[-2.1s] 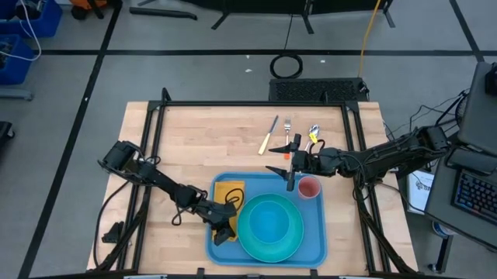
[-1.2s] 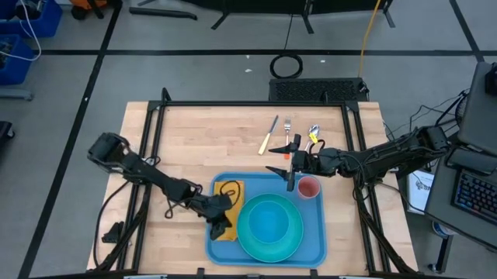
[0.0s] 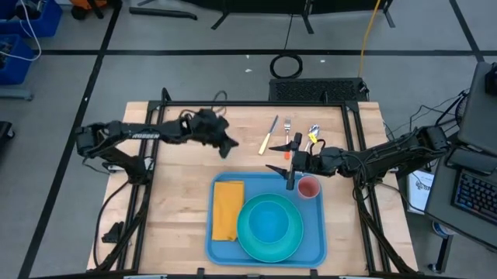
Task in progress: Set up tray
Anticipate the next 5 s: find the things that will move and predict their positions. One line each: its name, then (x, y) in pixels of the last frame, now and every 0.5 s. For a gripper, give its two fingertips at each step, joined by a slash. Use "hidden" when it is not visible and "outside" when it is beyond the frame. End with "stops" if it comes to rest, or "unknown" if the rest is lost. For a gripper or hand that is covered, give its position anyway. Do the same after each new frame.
robot's left gripper: (238, 144)/(238, 144) (237, 130)/(237, 130) (228, 149)/(228, 150) (217, 164)/(217, 164) stops
robot's right gripper: (266, 163)/(269, 148) (266, 155)/(271, 141) (270, 135)/(277, 126) (273, 124)/(279, 120) (259, 128)/(265, 124) (276, 125)/(282, 123) (281, 130)/(288, 127) (287, 131)/(293, 129) (286, 134)/(293, 132) stops

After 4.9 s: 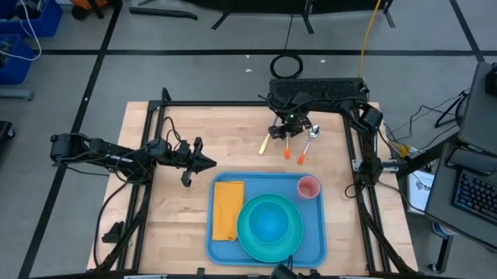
orange-handled fork: (287, 139) (287, 139) (288, 139) (289, 139) (285, 135) (278, 134) (257, 134) (233, 133) (228, 136) (232, 134) (235, 131)
robot's left gripper: (217, 164)/(216, 165) (217, 164)/(217, 166) (217, 165)/(217, 166) (217, 165)/(217, 166) (217, 165)/(217, 166) (218, 164)/(218, 165) (218, 162)/(218, 163) (218, 156)/(219, 163) (213, 151)/(217, 161) (212, 150)/(215, 160) (218, 148)/(222, 159)
robot's right gripper: (284, 138)/(291, 136) (283, 140)/(290, 138) (285, 139)/(288, 138) (287, 138)/(287, 138) (284, 131)/(284, 131) (279, 134)/(279, 134) (252, 132)/(252, 132) (231, 132)/(231, 132) (226, 135)/(226, 135) (234, 132)/(234, 132) (233, 131)/(233, 131)

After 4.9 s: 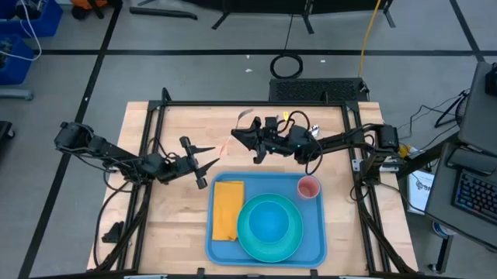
orange-handled fork: (235, 132) (236, 130) (237, 128) (235, 129) (235, 130) (235, 130) (234, 129) (228, 129) (221, 129) (219, 132) (222, 141)
robot's left gripper: (216, 148)/(220, 159) (221, 143)/(226, 153) (216, 143)/(222, 152) (217, 142)/(223, 152) (217, 142)/(223, 151) (219, 143)/(223, 150) (220, 145)/(221, 146) (217, 147)/(217, 147) (205, 140)/(205, 141) (207, 146)/(207, 146) (212, 162)/(212, 162)
robot's right gripper: (233, 131)/(233, 131) (233, 130)/(233, 130) (235, 127)/(235, 127) (234, 128)/(234, 128) (233, 129)/(233, 129) (233, 130)/(233, 130) (233, 130)/(233, 130) (232, 139)/(232, 136) (233, 145)/(234, 140) (233, 166)/(235, 162) (255, 174)/(257, 171)

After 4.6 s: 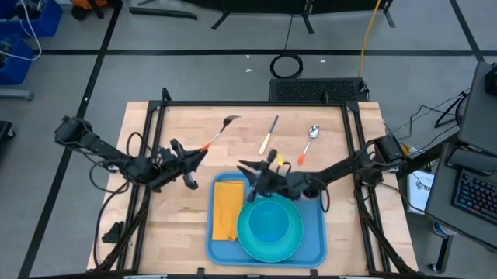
orange-handled fork: (219, 133) (222, 143) (225, 152) (225, 154) (224, 153) (225, 153) (229, 164) (233, 180) (232, 187) (230, 191) (230, 196)
robot's left gripper: (207, 150)/(207, 150) (213, 164)/(213, 165) (213, 171)/(213, 171) (213, 171)/(213, 172) (213, 171)/(213, 171) (213, 171)/(213, 171) (214, 181)/(214, 182) (223, 202)/(223, 202) (221, 208)/(221, 209) (223, 217)/(223, 217) (220, 222)/(220, 222)
robot's right gripper: (238, 165)/(240, 161) (259, 177)/(262, 173) (293, 174)/(295, 170) (312, 168)/(312, 164) (313, 183)/(312, 179) stops

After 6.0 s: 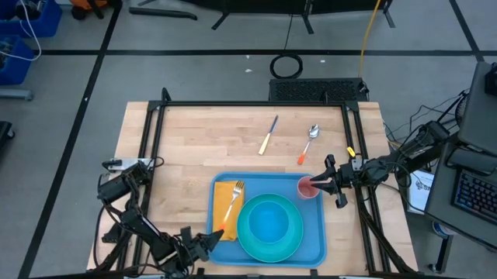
orange-handled fork: (231, 205) (230, 198) (234, 213) (233, 208) (227, 203) (223, 207) (222, 210) stops
robot's left gripper: (224, 231)/(224, 231) (223, 224)/(223, 224) (225, 232)/(225, 232) (224, 229)/(224, 229) (217, 223)/(217, 223) (213, 225)/(213, 224) (211, 231)/(211, 230) (210, 232)/(210, 231) (211, 235)/(212, 234) (210, 238)/(212, 237) (207, 239)/(212, 237)

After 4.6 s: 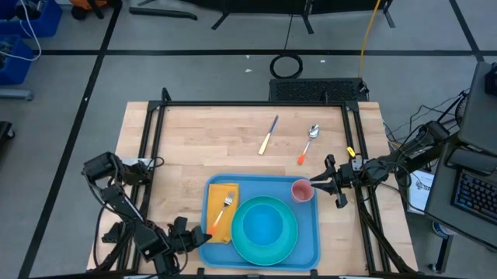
robot's left gripper: (209, 238)/(212, 237) (209, 237)/(214, 237) (215, 216)/(219, 223) (225, 210)/(228, 221) (220, 194)/(221, 203) (226, 177)/(225, 185) (227, 186)/(224, 194) (230, 187)/(227, 195) (232, 186)/(229, 195) (231, 192)/(229, 200) (232, 193)/(230, 199)

